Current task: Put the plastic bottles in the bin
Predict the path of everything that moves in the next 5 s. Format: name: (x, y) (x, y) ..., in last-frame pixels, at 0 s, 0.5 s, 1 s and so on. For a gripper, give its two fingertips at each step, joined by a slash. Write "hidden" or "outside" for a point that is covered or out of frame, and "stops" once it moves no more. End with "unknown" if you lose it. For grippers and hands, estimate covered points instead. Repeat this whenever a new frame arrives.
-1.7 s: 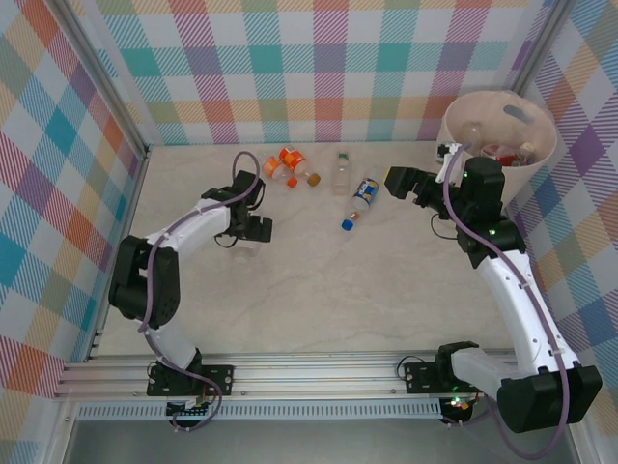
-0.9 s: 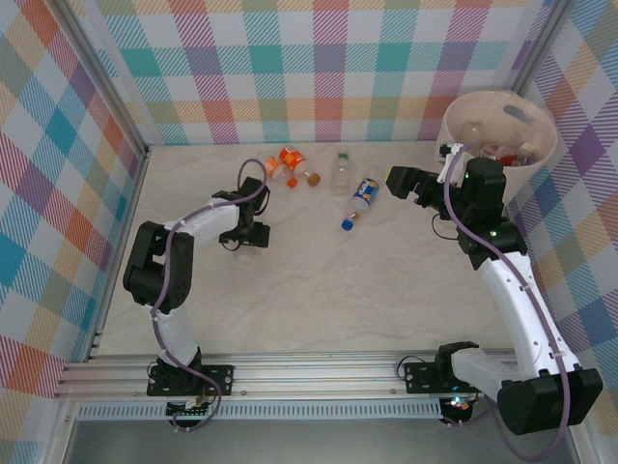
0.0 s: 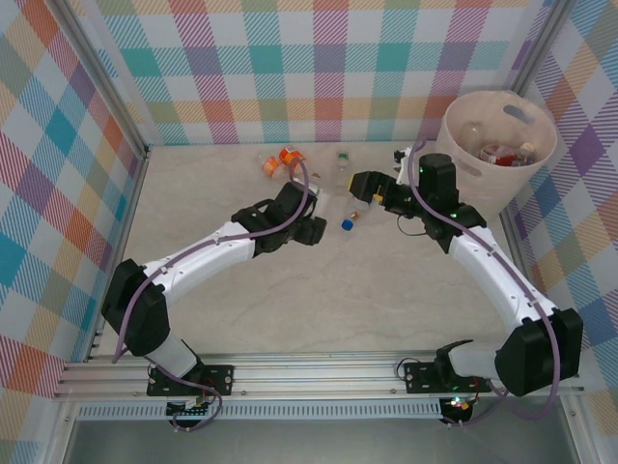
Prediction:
clear unlabeled plastic bottle: (316, 208) (331, 205) (341, 200) (345, 192) (370, 171) (463, 120) (496, 121) (480, 135) hidden hidden hidden
robot's left gripper: (289, 214)/(316, 224) (312, 211)/(337, 224) (317, 214)/(341, 227) (319, 209)/(344, 221) (311, 194)/(343, 206) (287, 193)/(322, 198) (288, 195)/(323, 199) (288, 198)/(323, 202) (287, 201)/(322, 203) (284, 208)/(318, 204) (312, 219)/(343, 219)
robot's right gripper: (350, 183)/(372, 191) (338, 185)/(358, 197) (331, 182)/(346, 192) (329, 192)/(340, 198) (354, 163)/(367, 166) (472, 105)/(489, 114) (506, 101)/(517, 115) (491, 86)/(513, 112) (476, 89)/(501, 110) (411, 106)/(439, 116) (392, 154)/(420, 165)

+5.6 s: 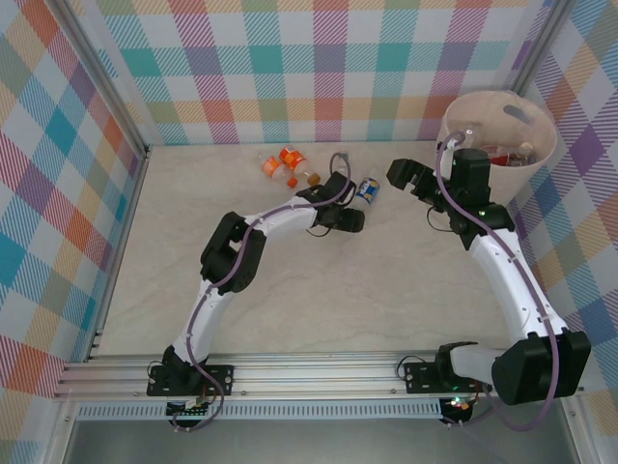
blue-label bottle with blue cap: (364, 197) (363, 197) (357, 193) (360, 187) (365, 179) (371, 175) (404, 154) (453, 125) (466, 131) (480, 138) (473, 148)
robot's left gripper: (339, 220)/(358, 224) (345, 226)/(354, 229) (337, 229)/(345, 231) (341, 218)/(349, 219) (351, 219)/(358, 221) (353, 220)/(360, 222) (341, 213)/(365, 219) (332, 205)/(358, 211) (333, 214)/(359, 217) stops
robot's right gripper: (392, 168)/(420, 180) (393, 170)/(421, 182) (390, 174)/(416, 188) (375, 168)/(394, 184) (365, 149)/(380, 164) (365, 151)/(375, 162) (393, 132)/(404, 139) (487, 79)/(506, 86) (508, 93)/(531, 101) (472, 117)/(494, 120) (451, 127)/(483, 131)

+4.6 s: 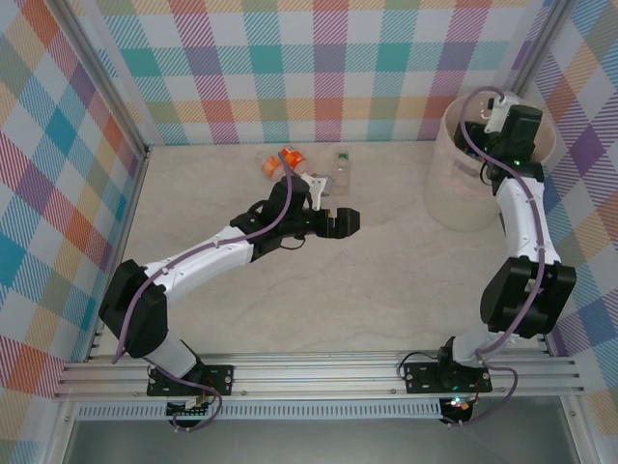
blue-label bottle with blue cap: (478, 145) (473, 148) (470, 149) (467, 148) hidden hidden hidden (501, 143) stops
clear bottle with green neck band: (341, 173) (341, 173) (341, 173) (341, 173) (341, 173) (341, 173) (341, 173) (341, 173) (341, 173) (342, 170) (347, 154)
robot's left gripper: (332, 217)/(359, 220) (332, 218)/(359, 221) (330, 218)/(358, 220) (331, 220)/(359, 221) (333, 220)/(361, 221) (322, 220)/(352, 219) (282, 219)/(314, 209) (260, 229)/(290, 214) (258, 229)/(288, 214) (251, 234)/(281, 218) (251, 235)/(281, 219)
robot's right gripper: (462, 127)/(486, 130) (453, 124)/(485, 128) (452, 107)/(485, 113) (440, 101)/(468, 108) (435, 130)/(464, 138) (439, 116)/(468, 127) (389, 119)/(414, 125) (348, 162)/(377, 169) (331, 164)/(360, 169) (335, 179)/(357, 182) (340, 176)/(357, 175)

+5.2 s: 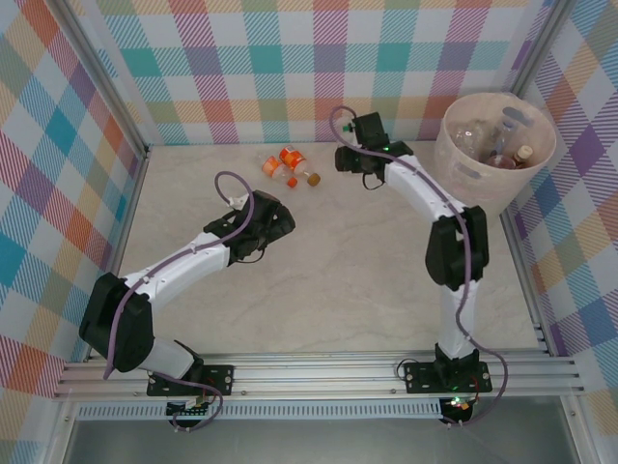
clear bottle with green neck band: (349, 148) (401, 97) (443, 116) (486, 136) (493, 146) (493, 147) hidden hidden (493, 148) stops
robot's left gripper: (252, 235)/(282, 219) (264, 232)/(293, 216) (279, 227)/(306, 213) (279, 230)/(307, 215) (280, 231)/(308, 217) (280, 231)/(308, 217) (275, 231)/(303, 216) (267, 212)/(297, 196) (262, 199)/(288, 182) (271, 189)/(294, 174) (270, 193)/(291, 181)
robot's right gripper: (342, 160)/(359, 159) (390, 117)/(408, 118) (464, 112)/(480, 121) (477, 114)/(492, 135) (478, 99)/(493, 124) (476, 96)/(492, 123) (466, 105)/(484, 131) (396, 124)/(419, 137) (358, 161)/(381, 169) (361, 164)/(385, 171) (362, 168)/(387, 173)

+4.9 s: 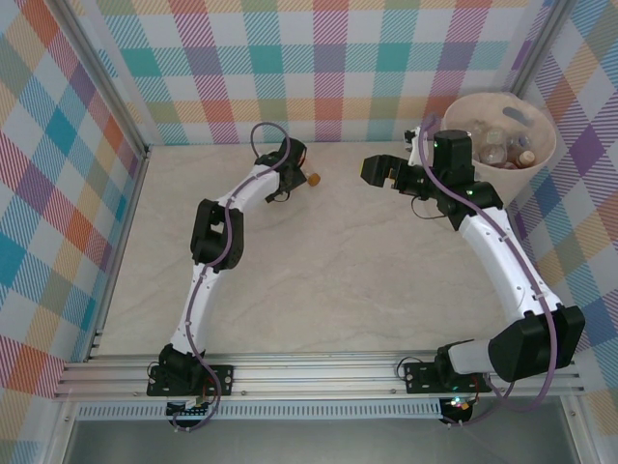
orange-label bottle with orange cap: hidden hidden hidden hidden hidden (346, 185) (350, 188) (359, 183) (409, 155) (465, 126) (483, 120)
robot's left gripper: (270, 192)/(292, 179) (271, 191)/(287, 183) (273, 193)/(281, 189) (277, 209)/(285, 206) (322, 206)/(329, 205) (337, 213)/(342, 213) (339, 216)/(345, 217) (335, 216)/(349, 218) (318, 194)/(342, 197) (310, 195)/(337, 195) (310, 197)/(337, 197)
robot's right gripper: (362, 168)/(387, 174) (362, 168)/(387, 174) (361, 169)/(387, 174) (360, 174)/(384, 181) (347, 170)/(367, 181) (337, 170)/(358, 185) (340, 174)/(352, 184) (347, 171)/(358, 178) (391, 147)/(404, 154) (475, 94)/(490, 105) (492, 97)/(504, 112)

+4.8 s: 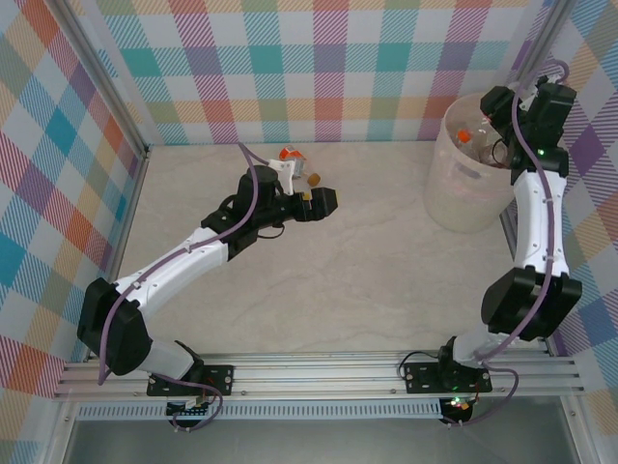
orange-label bottle with orange cap: (484, 119) (482, 121) (483, 124) (484, 127) (486, 130) (479, 141) (475, 148) hidden hidden hidden hidden
robot's left gripper: (310, 197)/(337, 197) (309, 197)/(335, 196) (304, 197)/(332, 194) (301, 200)/(330, 196) (302, 204)/(331, 200) (302, 207)/(331, 202) (302, 209)/(331, 203) (299, 200)/(329, 191) (295, 192)/(323, 180) (298, 181)/(321, 170) (296, 181)/(309, 174)
robot's right gripper: (492, 96)/(505, 110) (491, 82)/(506, 106) (497, 87)/(514, 114) (512, 100)/(531, 128) (522, 98)/(547, 125) (485, 105)/(504, 127) (490, 109)/(510, 133) (466, 111)/(489, 131) (418, 132)/(443, 139) (413, 144)/(438, 148) (417, 150)/(444, 152)

